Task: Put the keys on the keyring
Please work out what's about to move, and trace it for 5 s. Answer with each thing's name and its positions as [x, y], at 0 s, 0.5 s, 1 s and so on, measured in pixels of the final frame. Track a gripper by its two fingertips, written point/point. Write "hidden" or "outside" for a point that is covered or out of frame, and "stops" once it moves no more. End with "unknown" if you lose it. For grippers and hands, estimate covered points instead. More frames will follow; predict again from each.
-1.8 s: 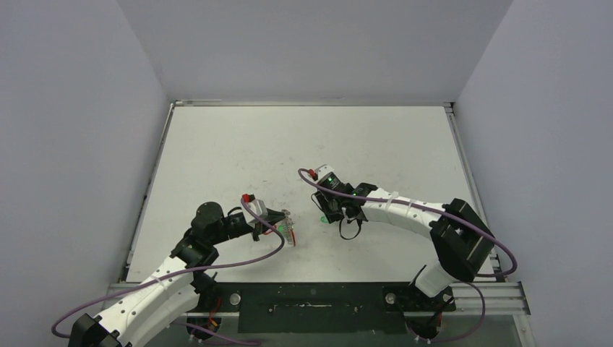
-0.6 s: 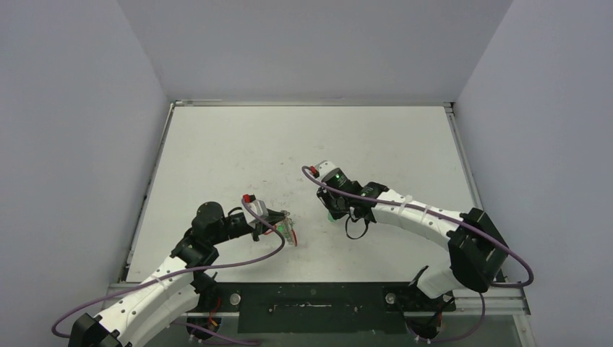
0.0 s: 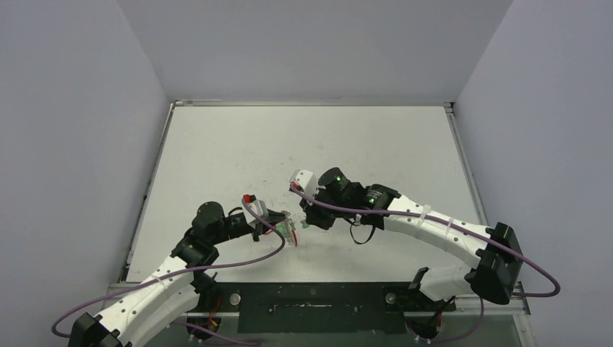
key with green tag: [305, 223] [296, 225] [294, 227] [293, 229] [293, 227] [294, 226] [295, 224] [297, 223] [300, 222] [301, 222] hidden
robot's left gripper: [285, 215]/[286, 216] [285, 215]/[286, 217] [285, 215]/[286, 217] [285, 215]/[286, 217] [285, 215]/[286, 217] [285, 215]/[286, 217] [285, 215]/[286, 217] [286, 215]/[286, 217] [284, 211]/[288, 218] [282, 207]/[288, 210] [292, 203]/[297, 203]
robot's right gripper: [308, 221]/[309, 219] [299, 220]/[300, 218] [294, 222]/[295, 219] [291, 225]/[291, 223] [290, 221]/[291, 218] [290, 218]/[291, 216] [294, 214]/[295, 212] [296, 213]/[297, 211] [310, 211]/[317, 204] [313, 214]/[324, 207] [309, 226]/[320, 221]

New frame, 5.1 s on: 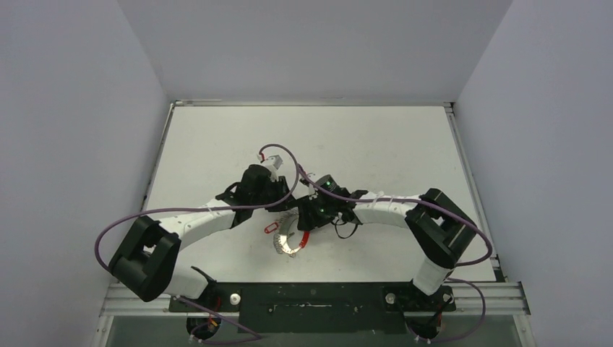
large metal keyring with red grip: [292, 234] [278, 239] [278, 239] [279, 239] [279, 237] [280, 237] [280, 237] [280, 237] [280, 238] [281, 241] [289, 244]
robot's left gripper: [292, 203]/[297, 203] [284, 211]/[290, 211] [280, 216]/[286, 216] [281, 217]/[285, 216] [280, 213]/[286, 213] [279, 210]/[285, 210] [282, 212]/[286, 212] [283, 213]/[287, 213] [285, 214]/[286, 214] [290, 215]/[292, 216] [294, 226]/[294, 228]
robot's right gripper: [299, 228]/[310, 223] [294, 230]/[305, 226] [305, 224]/[315, 221] [306, 225]/[316, 222] [307, 226]/[318, 223] [307, 227]/[318, 224] [308, 228]/[319, 224] [308, 228]/[319, 224] [308, 225]/[320, 221] [310, 206]/[323, 191] [302, 225]/[306, 209]

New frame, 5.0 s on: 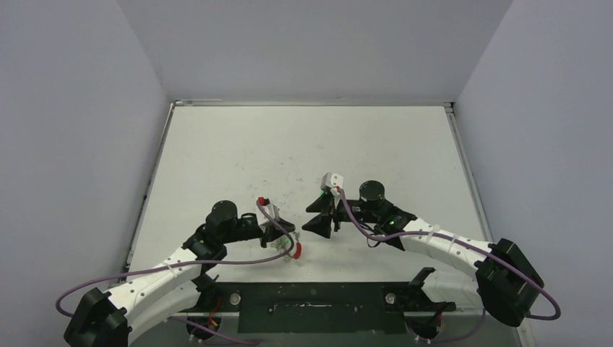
robot's left gripper: [294, 226]/[295, 228] [296, 225]/[296, 227] [297, 223]/[297, 225] [297, 222]/[297, 224] [292, 213]/[296, 223] [286, 213]/[290, 222] [291, 221]/[294, 229] [294, 221]/[296, 226] [296, 224]/[296, 226] stops
robot's right gripper: [302, 226]/[305, 210] [300, 231]/[302, 216] [298, 240]/[299, 224] [293, 229]/[294, 225] [294, 228]/[295, 225] [296, 227]/[297, 223] [296, 228]/[297, 224] [296, 228]/[297, 224] [297, 228]/[298, 225] [302, 231]/[305, 214] [304, 235]/[303, 223]

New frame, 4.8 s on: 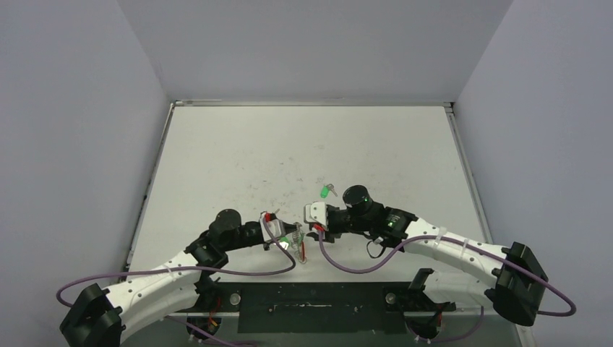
robot's right gripper: [306, 234]/[306, 220] [302, 235]/[301, 225] [301, 232]/[299, 222] [300, 230]/[299, 220] [299, 228]/[298, 224] [296, 227]/[296, 225] stops

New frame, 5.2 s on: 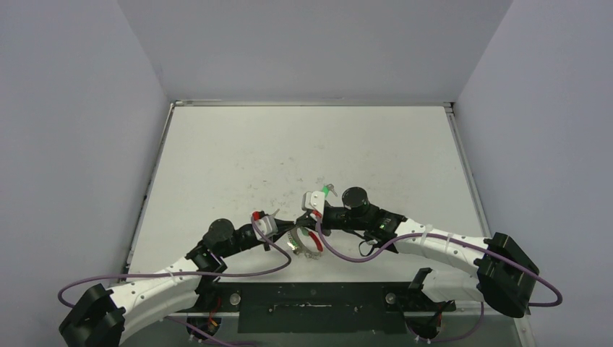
key with green tag: [328, 191] [328, 191] [328, 191] [328, 191] [328, 191] [328, 191] [327, 191] [327, 195] [323, 200] [314, 213] [305, 222]
robot's right gripper: [296, 223]/[296, 220] [297, 231]/[302, 205] [305, 190]/[326, 170] [322, 181]/[344, 170] [322, 179]/[330, 173] [326, 188]/[330, 184] [326, 186]/[328, 184] [326, 189]/[328, 188] [321, 197]/[322, 196] [315, 216]/[315, 214] [306, 220]/[307, 218]

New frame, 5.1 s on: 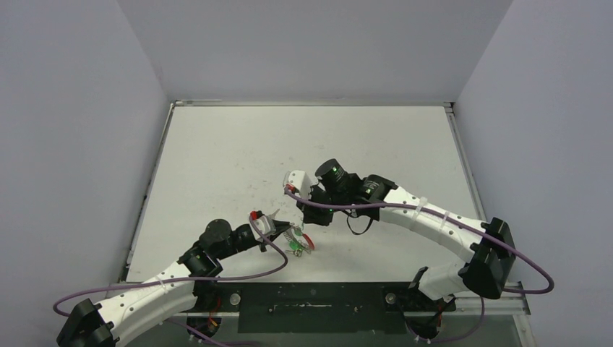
key with green tag: [303, 224] [298, 231] [298, 233] hidden [301, 231] [301, 232] [299, 230] [302, 230] [300, 233] [299, 235] [300, 239]
robot's right gripper: [304, 221]/[305, 219] [301, 229]/[301, 226] [296, 229]/[296, 227] [294, 228]/[295, 226] [293, 228]/[294, 226] [294, 225]/[294, 223] [294, 224]/[295, 222] [297, 221]/[298, 219] [304, 216]/[310, 200] [307, 222]/[311, 200] [301, 228]/[300, 216]

